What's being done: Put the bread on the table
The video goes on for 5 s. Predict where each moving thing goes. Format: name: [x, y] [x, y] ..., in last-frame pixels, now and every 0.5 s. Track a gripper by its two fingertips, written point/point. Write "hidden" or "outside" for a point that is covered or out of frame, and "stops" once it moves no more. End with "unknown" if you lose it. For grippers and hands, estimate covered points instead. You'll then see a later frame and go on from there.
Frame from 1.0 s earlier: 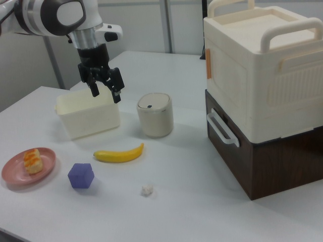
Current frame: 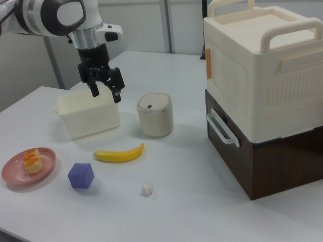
toasted bread roll: [33, 161] [33, 161] [33, 161] [33, 161] [33, 161] [33, 161] [33, 161] [33, 162] [34, 162] [54, 154] [74, 146]
gripper: [118, 102]/[98, 97] [118, 102]/[97, 97] [116, 108]/[94, 104] [102, 118]/[79, 115] [74, 120]/[51, 122] [43, 127]/[19, 132] [31, 146]/[10, 152] [39, 156]/[19, 164] [39, 161]/[27, 166] [37, 152]/[34, 154] [47, 134]/[44, 134]

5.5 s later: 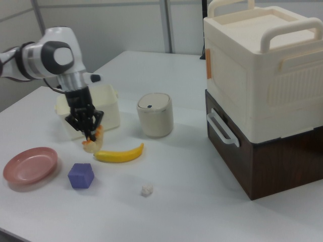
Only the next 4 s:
toasted bread roll: [93, 139] [95, 157] [97, 176] stops
gripper: [92, 141]/[90, 141] [100, 150]/[97, 150] [109, 142]/[89, 143] [111, 117]/[92, 116] [114, 101]/[94, 96] [116, 91]/[98, 85] [118, 94]/[100, 88] [116, 97]/[98, 91] [114, 100]/[95, 94]

